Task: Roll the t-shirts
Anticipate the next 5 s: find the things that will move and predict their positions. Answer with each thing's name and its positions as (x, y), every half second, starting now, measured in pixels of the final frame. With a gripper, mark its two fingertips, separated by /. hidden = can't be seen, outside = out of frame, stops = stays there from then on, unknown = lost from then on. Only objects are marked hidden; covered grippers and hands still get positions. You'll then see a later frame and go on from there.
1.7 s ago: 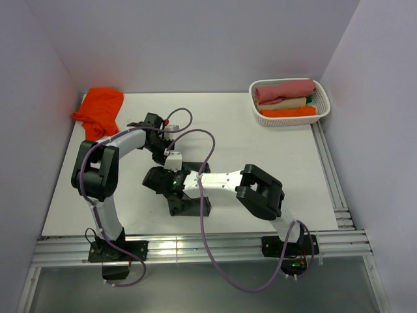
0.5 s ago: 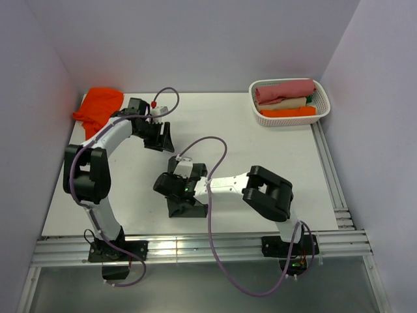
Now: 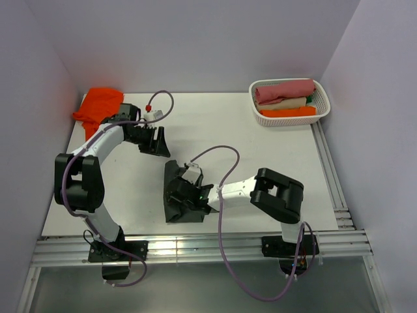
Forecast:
dark grey t-shirt: (183, 193) (180, 195) (178, 196) (177, 196) (175, 194) (174, 192) stops
robot's left gripper: (161, 154)/(170, 155) (158, 156)/(166, 157) (157, 159)/(166, 159) (157, 167)/(166, 167) (157, 171)/(166, 172) (159, 173)/(166, 173) (162, 173)/(164, 173) stops

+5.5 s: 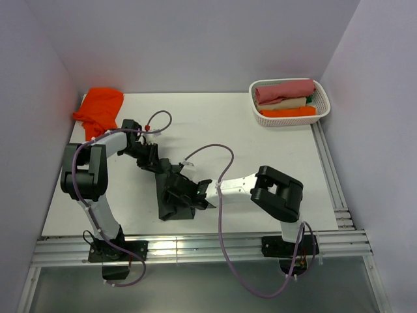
robot's left gripper: (160, 172)/(162, 172) (161, 171)/(163, 171) (161, 171)/(163, 171) (161, 171)/(163, 171) (161, 171)/(163, 171) (162, 171)/(164, 171) (162, 170)/(164, 170) (159, 159)/(169, 159) (153, 146)/(163, 146) (152, 151)/(161, 150) (152, 162)/(161, 161)
robot's right gripper: (162, 198)/(173, 200) (160, 210)/(171, 210) (157, 217)/(168, 215) (138, 192)/(151, 190) (152, 184)/(163, 182) (152, 187)/(163, 185) (154, 190)/(165, 189) (157, 191)/(168, 191) (164, 193)/(171, 193) (165, 197)/(170, 198) (164, 193)/(167, 194)

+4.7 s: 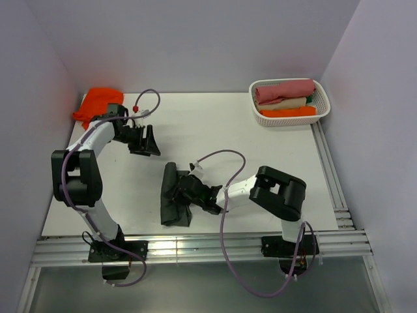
dark grey t-shirt: (175, 196) (173, 190) (172, 186) stops
robot's left gripper: (151, 155)/(160, 154) (153, 165)/(162, 164) (157, 170)/(167, 170) (164, 171)/(172, 171) (165, 170)/(173, 172) (165, 170)/(173, 172) (166, 170)/(174, 172) (165, 164)/(177, 167) (164, 151)/(175, 153) (160, 170)/(171, 171) (163, 172)/(174, 173)
robot's right gripper: (166, 196)/(169, 197) (163, 187)/(166, 188) (166, 185)/(168, 186) (167, 184)/(173, 187) (171, 185)/(182, 188) (162, 180)/(170, 181) (164, 186)/(172, 186) (165, 191)/(174, 191) (169, 192)/(176, 193) (168, 190)/(173, 192) (166, 189)/(177, 192)

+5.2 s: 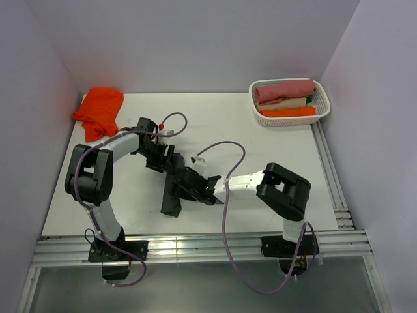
dark grey t-shirt: (173, 185) (173, 185) (173, 185) (173, 185) (173, 184) (175, 181) (195, 152) (236, 127) (280, 122) (298, 123) (300, 112)
robot's left gripper: (163, 172)/(174, 173) (164, 172)/(174, 173) (164, 172)/(174, 173) (163, 171)/(174, 173) (160, 155)/(172, 156) (144, 132)/(155, 132) (138, 136)/(149, 136) (138, 140)/(150, 140) (139, 141)/(150, 141) stops
robot's right gripper: (169, 190)/(182, 193) (170, 187)/(184, 191) (167, 182)/(182, 186) (169, 183)/(175, 184) (170, 182)/(174, 184) (174, 181)/(179, 182) (193, 150)/(197, 152) (231, 122)/(235, 125) (290, 119)/(293, 123) (305, 121)/(307, 125) (304, 107)/(307, 111)

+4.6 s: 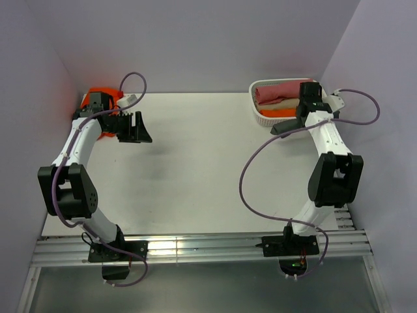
dark grey t-shirt: (301, 123) (300, 109) (301, 105) (300, 112) (300, 119) (297, 119) (296, 111) (295, 110) (293, 109) stops
robot's left gripper: (141, 141)/(152, 140) (142, 140)/(152, 139) (142, 140)/(152, 139) (144, 141)/(154, 140) (146, 142)/(156, 141) (146, 141)/(156, 140) (145, 141)/(156, 140) (148, 139)/(159, 138) (150, 138)/(160, 137) stops
robot's right gripper: (305, 119)/(307, 123) (304, 106)/(307, 111) (304, 104)/(307, 109) (308, 113)/(310, 117) (305, 117)/(307, 121) (300, 117)/(303, 121) (297, 109)/(299, 113) (295, 108)/(296, 112) (293, 108)/(294, 112) (292, 107)/(292, 112) (290, 101)/(293, 112)

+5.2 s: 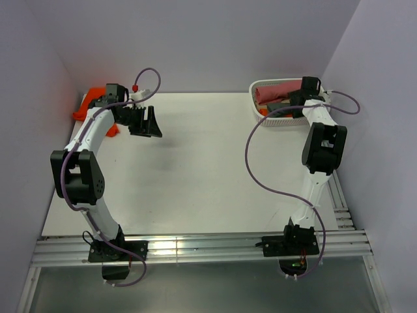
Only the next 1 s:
robot's right gripper: (290, 100)/(293, 113) (289, 98)/(293, 115) (291, 103)/(295, 121)

